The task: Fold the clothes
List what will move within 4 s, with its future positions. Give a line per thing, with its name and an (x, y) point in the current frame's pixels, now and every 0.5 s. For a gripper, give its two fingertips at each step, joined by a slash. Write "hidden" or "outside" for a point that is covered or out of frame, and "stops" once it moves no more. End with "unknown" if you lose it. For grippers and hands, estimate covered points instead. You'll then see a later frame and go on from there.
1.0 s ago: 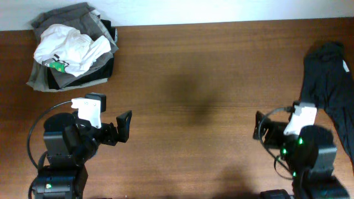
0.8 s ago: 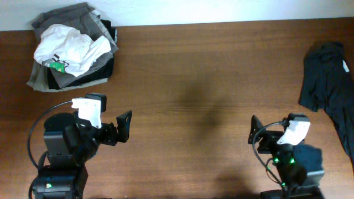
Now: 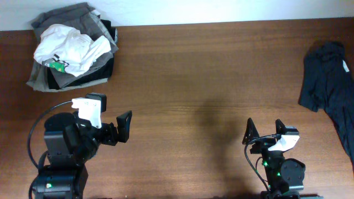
robot's left gripper: (100, 108)/(130, 113) (100, 108)/(130, 113) (101, 113)/(131, 117) (109, 118)/(137, 126) (95, 125)/(125, 126) (93, 127)/(122, 127) stops

